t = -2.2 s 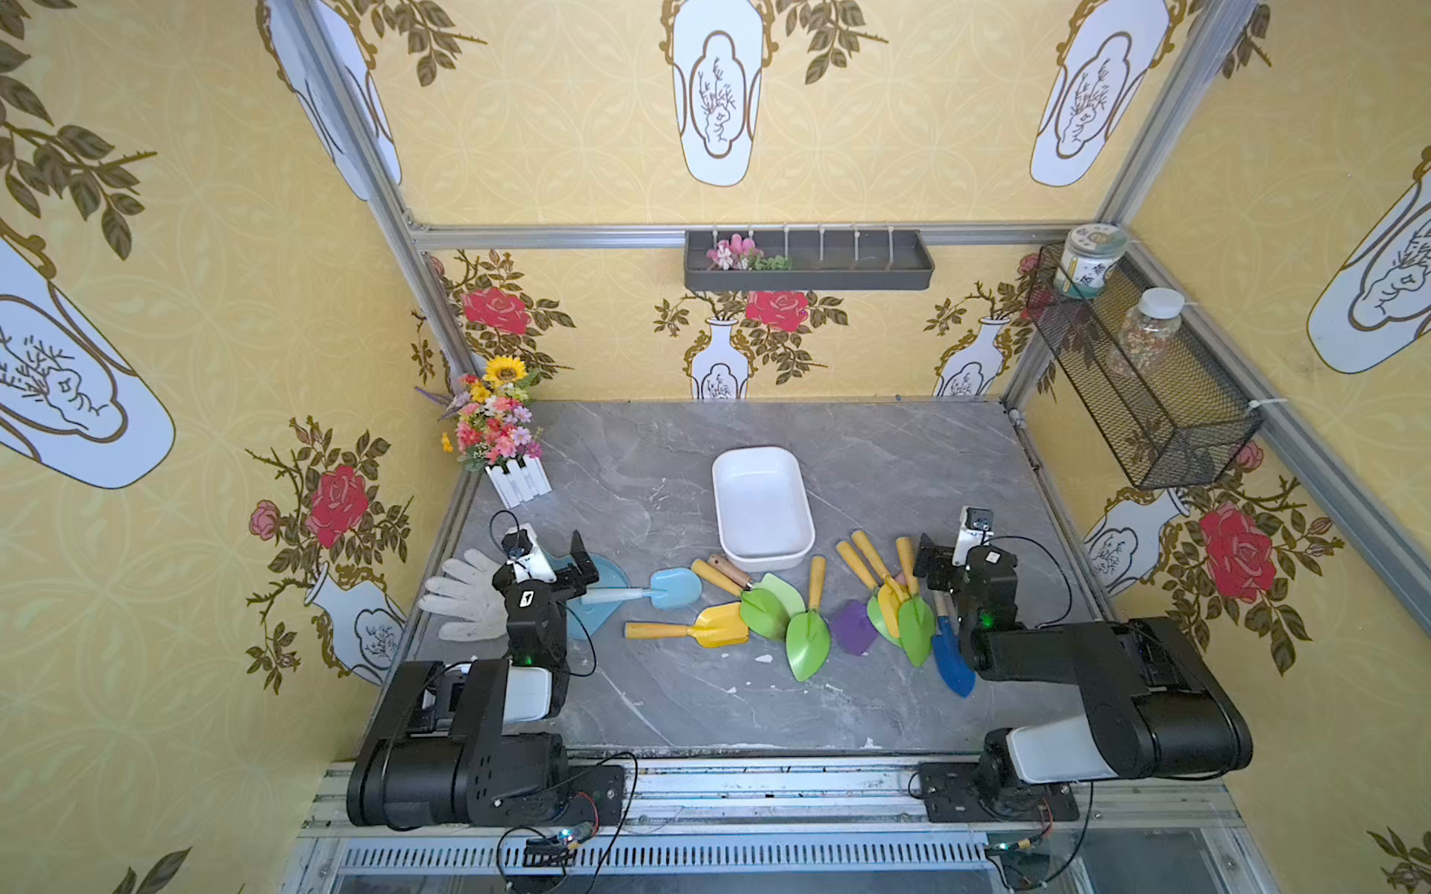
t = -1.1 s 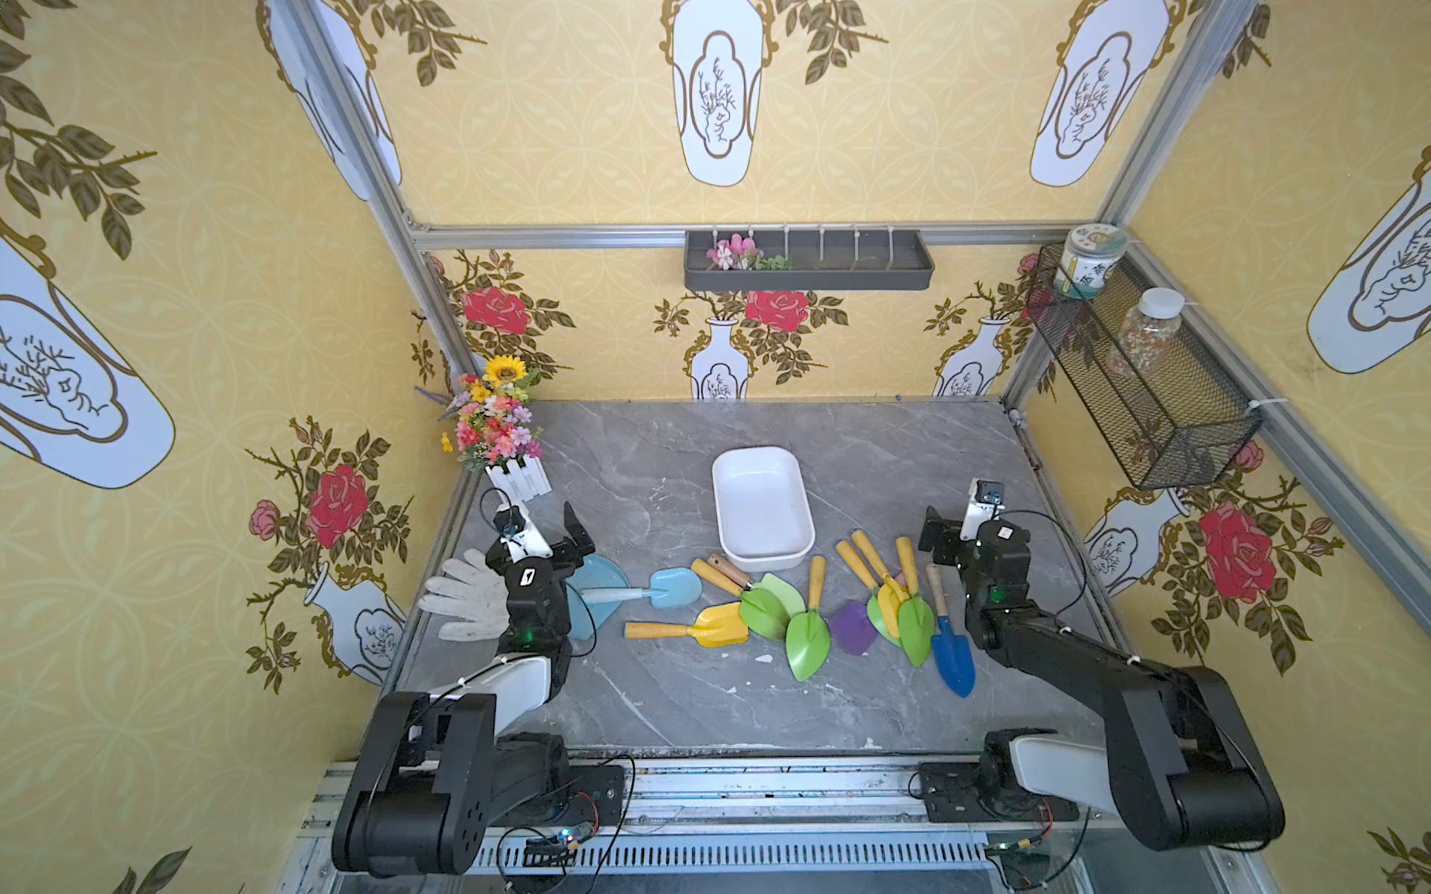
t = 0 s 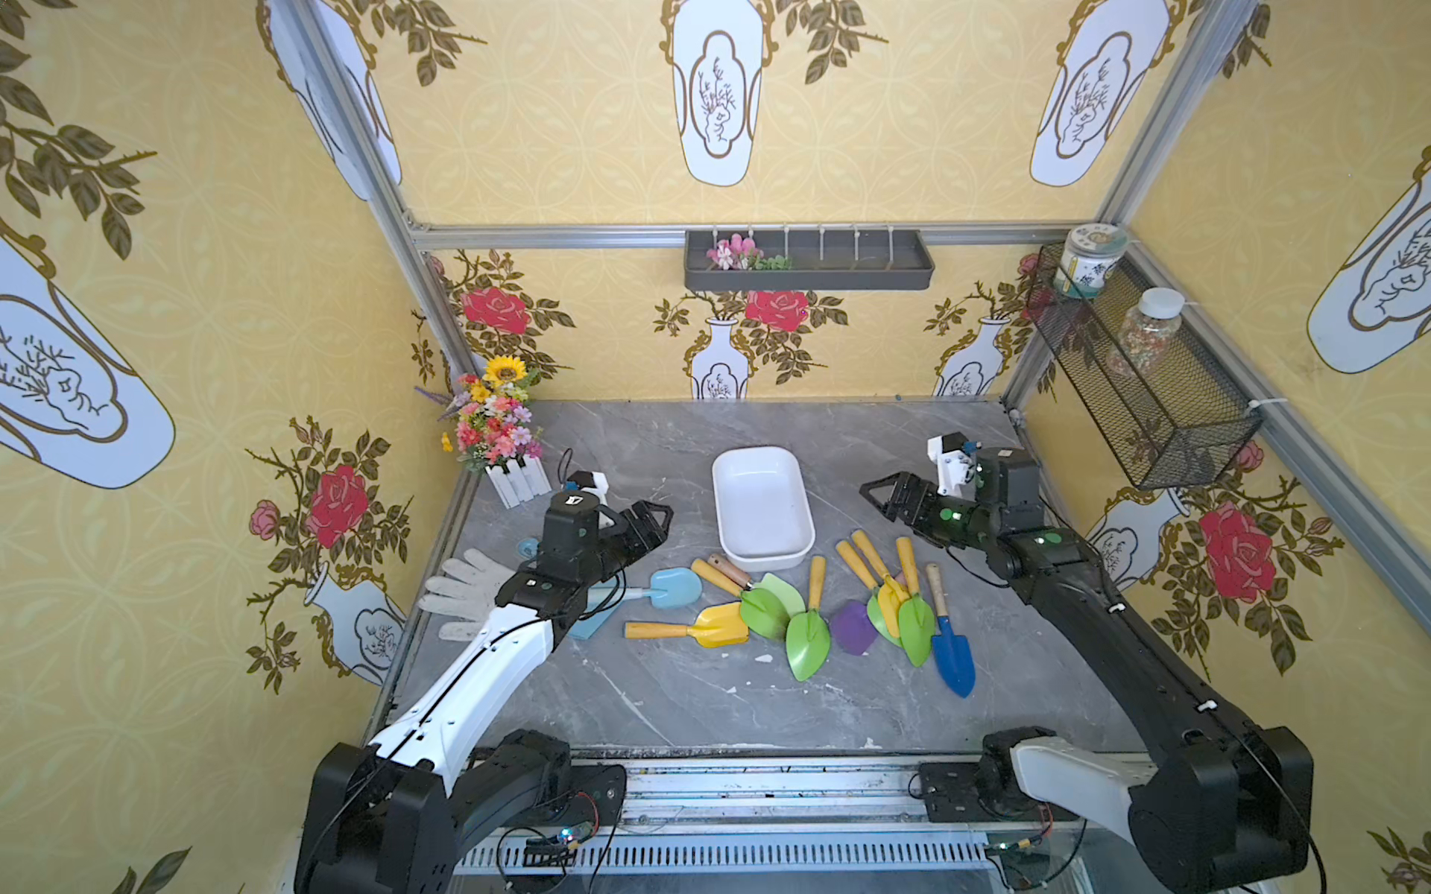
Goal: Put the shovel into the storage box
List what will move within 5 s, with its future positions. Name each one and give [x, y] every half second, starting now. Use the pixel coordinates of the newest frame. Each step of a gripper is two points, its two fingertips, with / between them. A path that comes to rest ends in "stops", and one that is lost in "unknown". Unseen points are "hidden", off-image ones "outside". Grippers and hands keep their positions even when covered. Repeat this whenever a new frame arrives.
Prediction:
green shovel with yellow handle: [912, 608] [912, 608] [912, 608] [911, 608] [909, 606] [901, 593] [884, 572] [842, 545] [800, 509] stops
robot's left gripper: [638, 530]/[671, 513] [696, 555]/[729, 543] [705, 558]/[738, 546] [705, 561]/[737, 549] [703, 561]/[733, 549] [704, 544]/[731, 534] [715, 531]/[727, 528] [726, 526]/[731, 526] [716, 526]/[737, 522] [701, 539]/[725, 533] [703, 539]/[727, 533]
robot's right gripper: [864, 489]/[896, 507] [828, 555]/[865, 556] [903, 563]/[935, 572] [902, 576]/[924, 583] [901, 580]/[912, 583] [906, 562]/[917, 565] [878, 547]/[889, 548] [833, 518]/[844, 518] [791, 483]/[801, 484] stops

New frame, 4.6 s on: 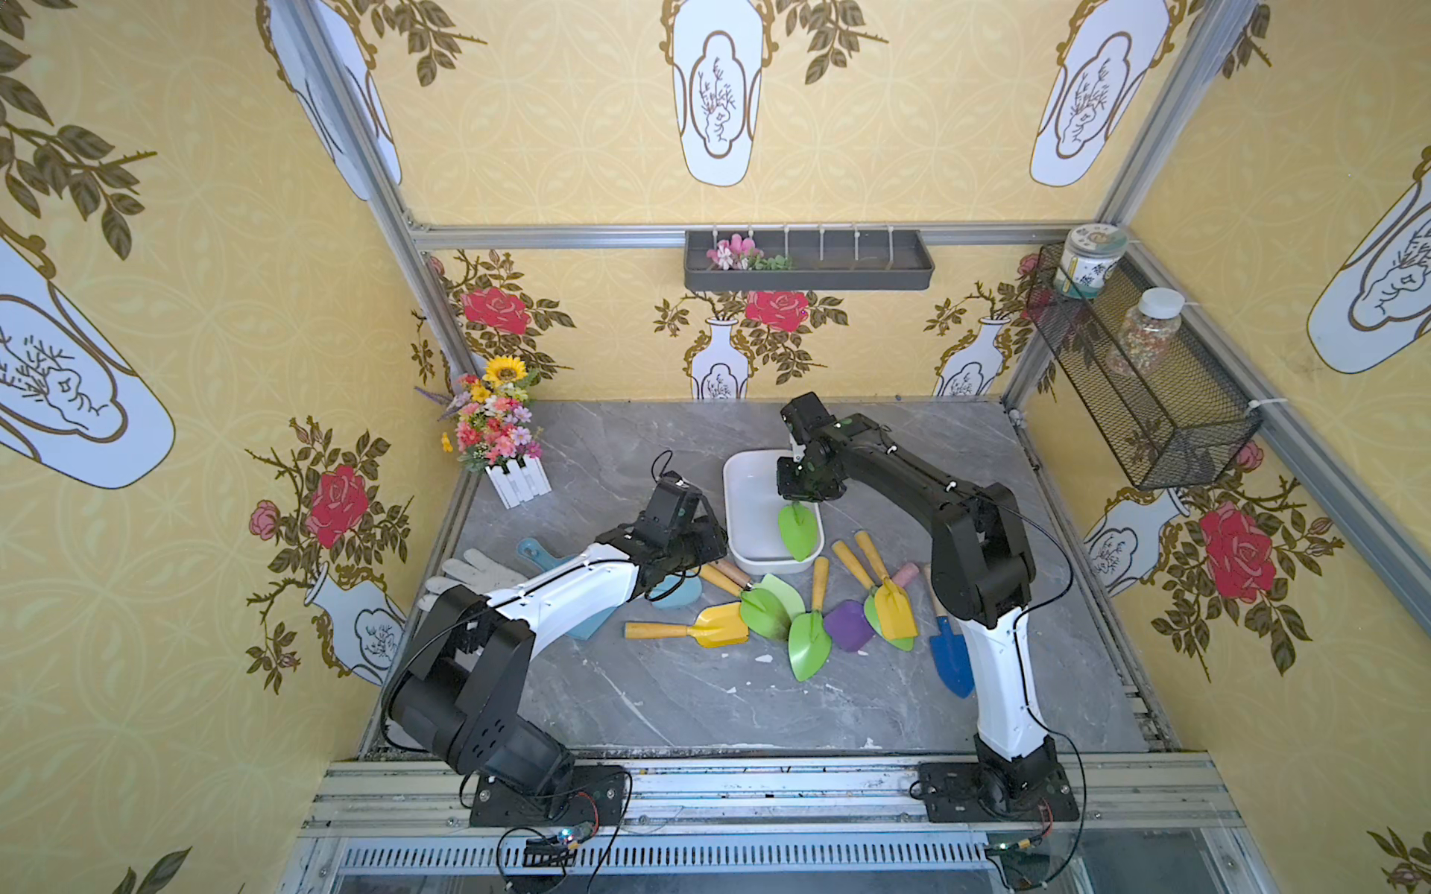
yellow shovel: [886, 592] [886, 592] [886, 592] [886, 592] [886, 592] [886, 592] [886, 592] [886, 592] [885, 589] [885, 579] [856, 547]
robot's left gripper: [700, 541]/[724, 536] [704, 539]/[727, 533] [703, 540]/[727, 534] [697, 544]/[723, 537] [701, 559]/[729, 553] [740, 566]/[768, 564] [761, 572]/[788, 571] [763, 576]/[790, 575] [763, 577]/[790, 576] [761, 576]/[788, 574] [734, 563]/[759, 556]
robot's right gripper: [788, 494]/[798, 494] [790, 486]/[800, 487] [787, 498]/[804, 498] [784, 501]/[812, 500] [783, 521]/[815, 519] [837, 542]/[870, 546] [870, 557]/[898, 563] [869, 566]/[892, 570] [868, 567]/[884, 569] [874, 556]/[886, 558] [848, 524]/[859, 525]

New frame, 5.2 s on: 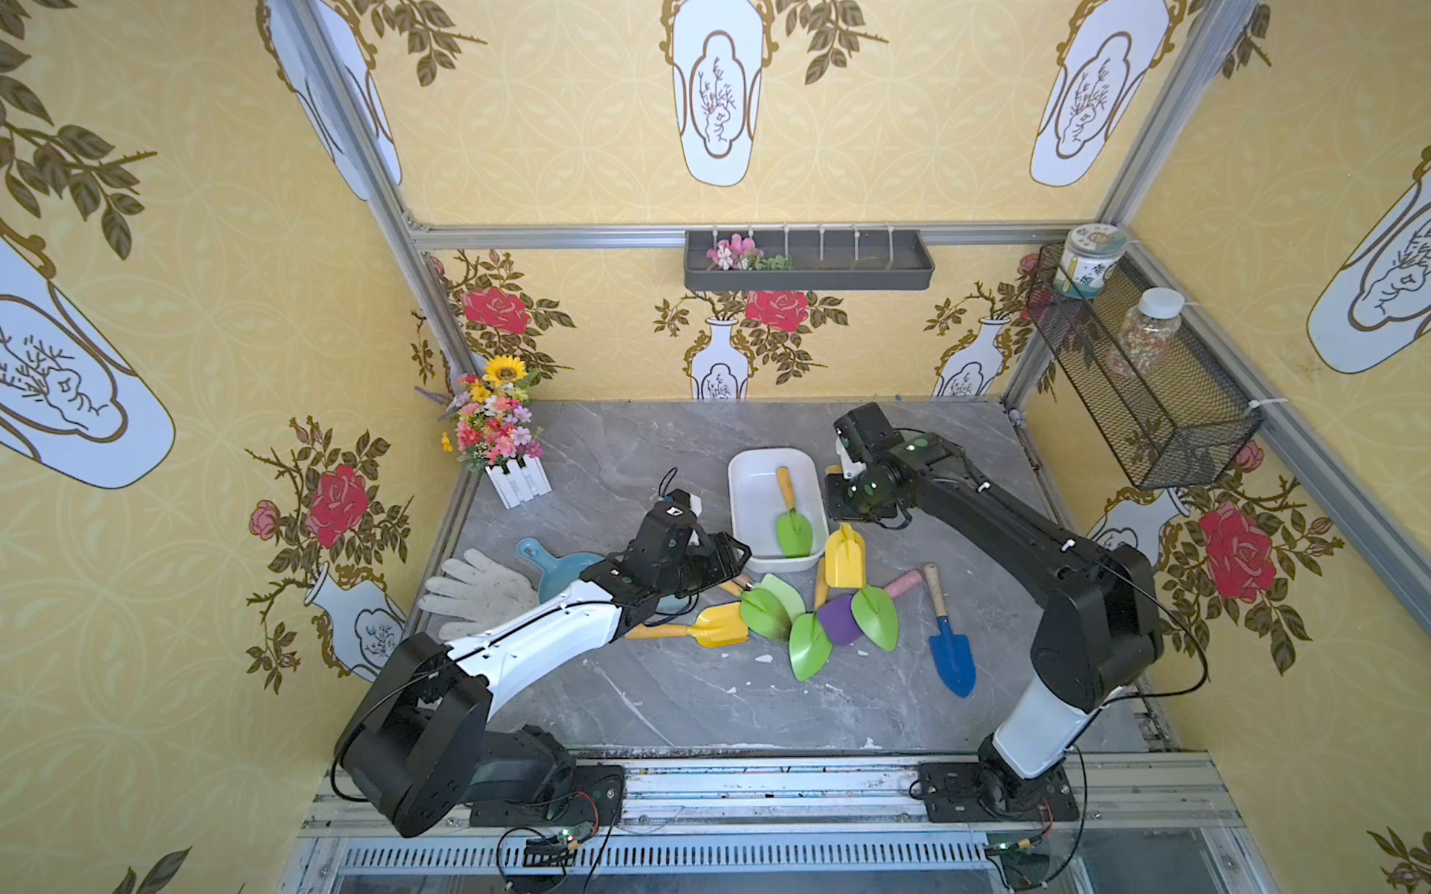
yellow shovel: [843, 534] [789, 503] [760, 503] [756, 510] stops
robot's left gripper: [722, 559]/[747, 551] [697, 559]/[722, 549] [693, 565]/[717, 554] [692, 565]/[717, 555] [691, 567]/[716, 556] [690, 568]/[715, 557] [692, 570]/[718, 560] [723, 575]/[750, 569] [756, 583]/[783, 580] stops
robot's right gripper: [831, 510]/[843, 510] [779, 480]/[789, 480] [750, 486]/[761, 486] [747, 493]/[757, 493] [743, 498]/[762, 498] [749, 501]/[771, 500] [759, 518]/[786, 515] [806, 542]/[836, 540] [851, 560]/[881, 563] [846, 568]/[873, 570] [844, 570]/[866, 571]

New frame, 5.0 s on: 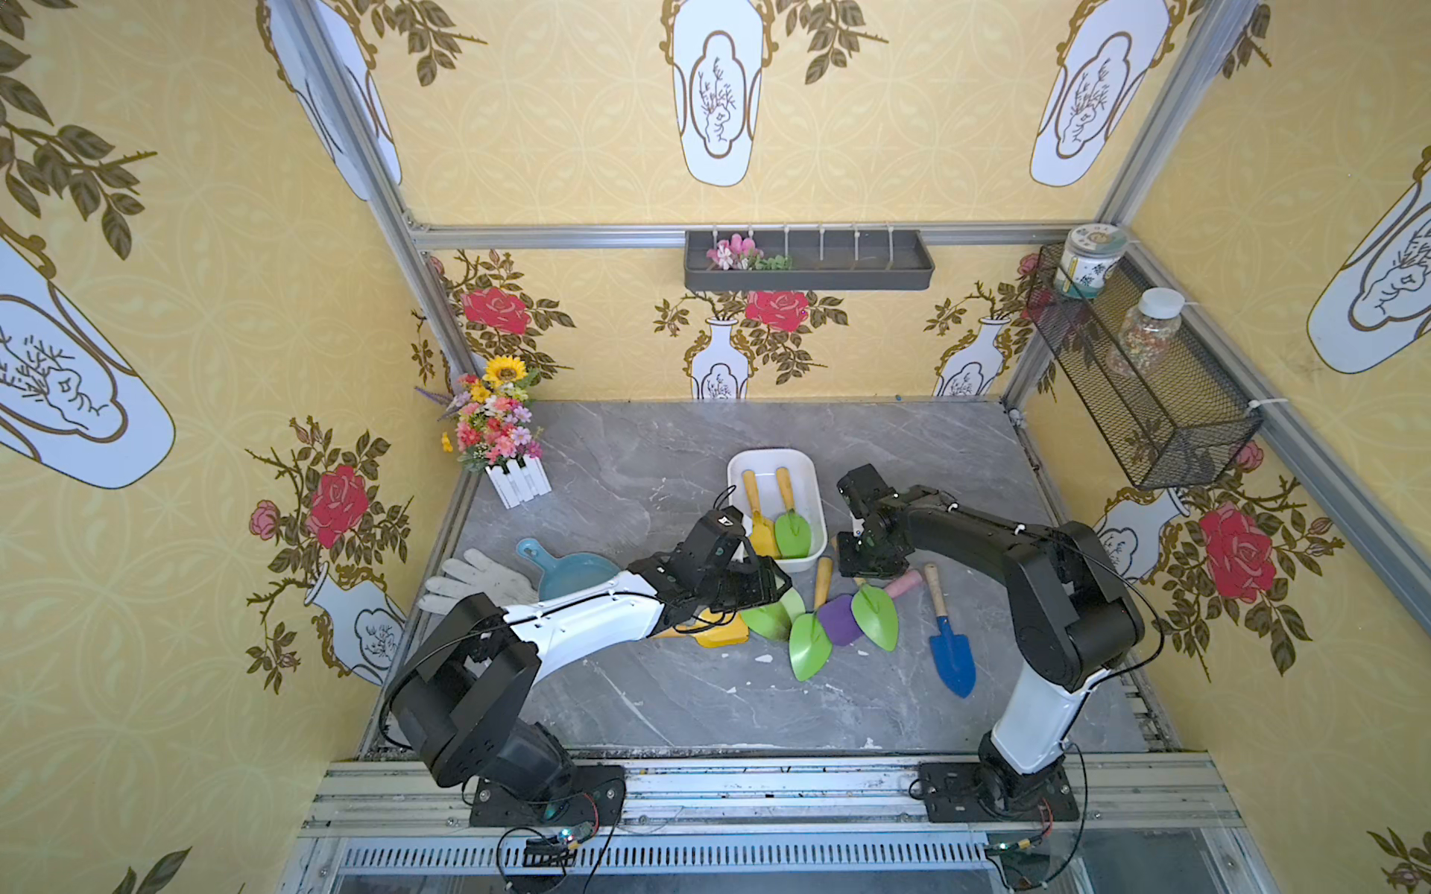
green shovel with yellow handle: [867, 597] [867, 597] [867, 597] [863, 588] [855, 574] [819, 529] [796, 500] [794, 505] stops
robot's left gripper: [762, 586]/[789, 583] [760, 587]/[786, 584] [758, 588]/[785, 584] [757, 587]/[784, 582] [739, 577]/[765, 569] [717, 567]/[741, 557] [712, 570]/[736, 559] stops
robot's right gripper: [844, 570]/[865, 571] [845, 573]/[863, 574] [845, 573]/[863, 573] [850, 575]/[861, 575] [846, 550]/[857, 549] [809, 504]/[820, 503] [786, 475]/[797, 474] [785, 487]/[795, 486] [787, 497]/[799, 496] stops

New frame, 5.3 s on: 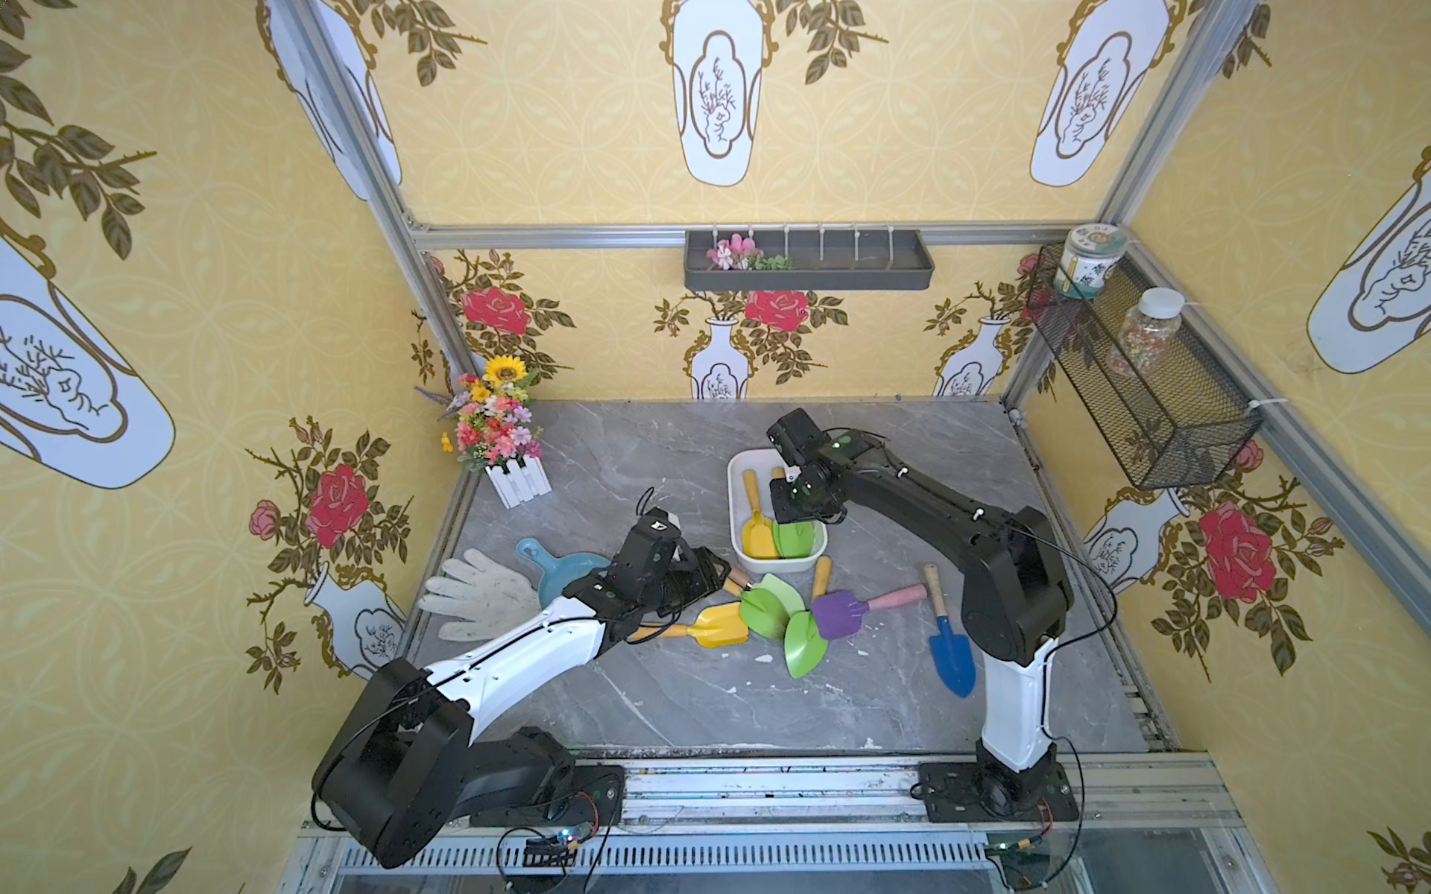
blue shovel with wooden handle: [948, 637] [948, 637] [948, 637] [948, 637] [948, 637] [946, 637] [939, 623] [900, 593] [812, 554] [769, 558] [747, 561]
robot's left gripper: [702, 578]/[728, 567] [703, 591]/[729, 582] [723, 601]/[751, 596] [738, 602]/[765, 597] [742, 601]/[768, 597] [741, 602]/[768, 597] [741, 598]/[768, 594] [728, 571]/[753, 564] [716, 531]/[734, 523] [743, 523]/[753, 519] [747, 521]/[752, 519]
robot's right gripper: [780, 513]/[802, 510] [800, 536]/[827, 533] [845, 557]/[876, 559] [920, 584]/[952, 595] [932, 606]/[959, 618] [929, 612]/[950, 620] [931, 611]/[942, 616] [913, 573]/[924, 576] [802, 531]/[809, 533] [745, 541]/[747, 541] [736, 546]/[736, 546]

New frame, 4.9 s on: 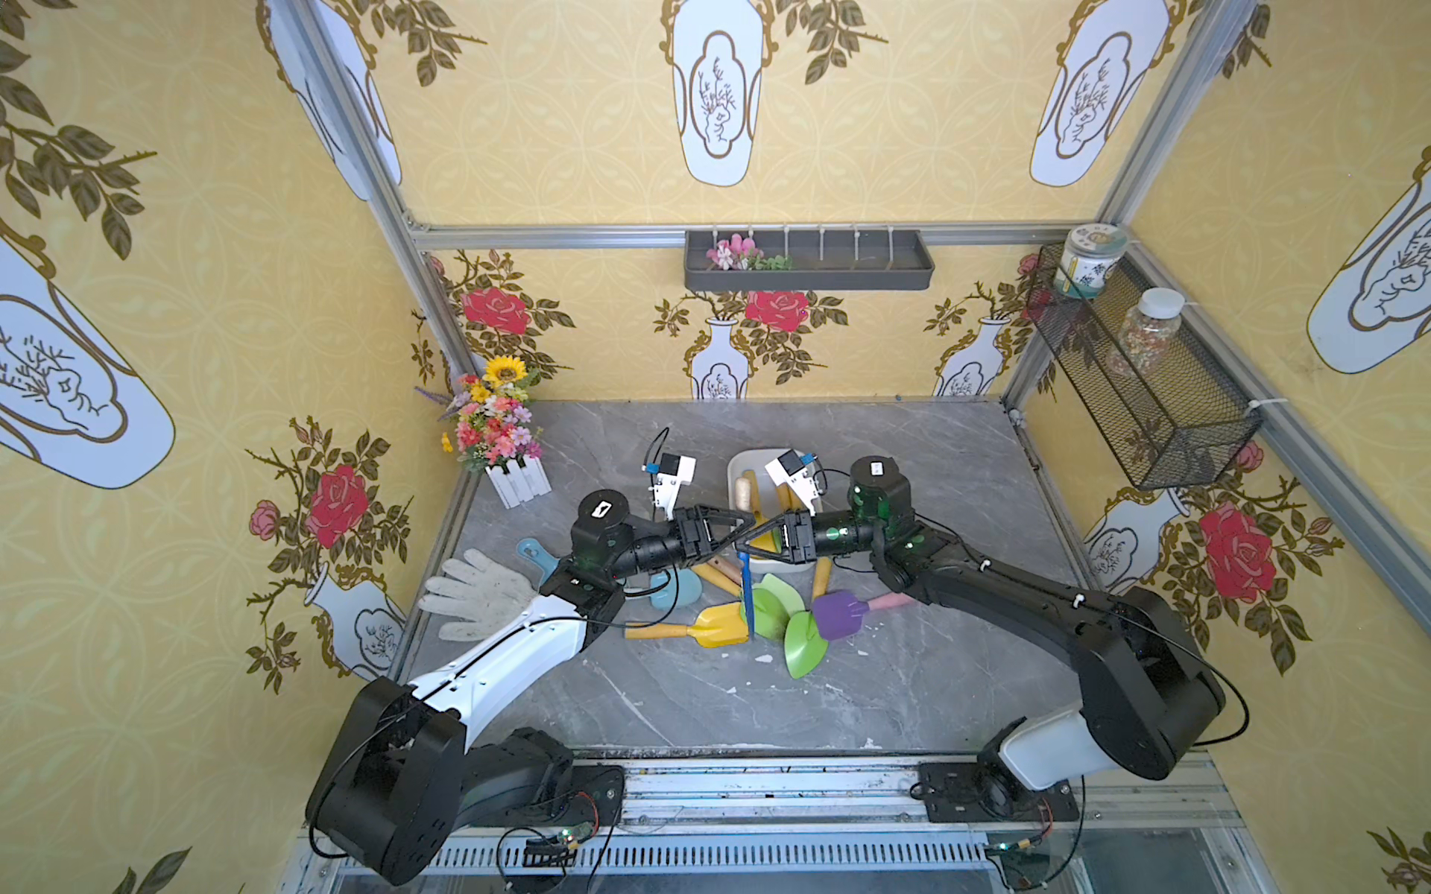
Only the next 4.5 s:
blue shovel with wooden handle: [747, 561] [747, 550] [748, 520] [753, 501] [757, 499] [751, 510] stops
robot's left gripper: [746, 521]/[753, 519] [749, 521]/[751, 520] [743, 483]/[749, 479] [738, 460]/[746, 457] [744, 472]/[753, 471] [740, 481]/[750, 480] [738, 477]/[759, 476] [738, 481]/[762, 479] [732, 501]/[756, 499] [730, 515]/[754, 512]
robot's right gripper: [737, 545]/[738, 545] [740, 546]/[742, 546] [814, 528]/[829, 536] [842, 554]/[866, 562] [847, 561]/[872, 568] [848, 565]/[872, 573] [848, 566]/[874, 573] [843, 563]/[869, 569] [875, 586]/[906, 602] [878, 599]/[904, 617]

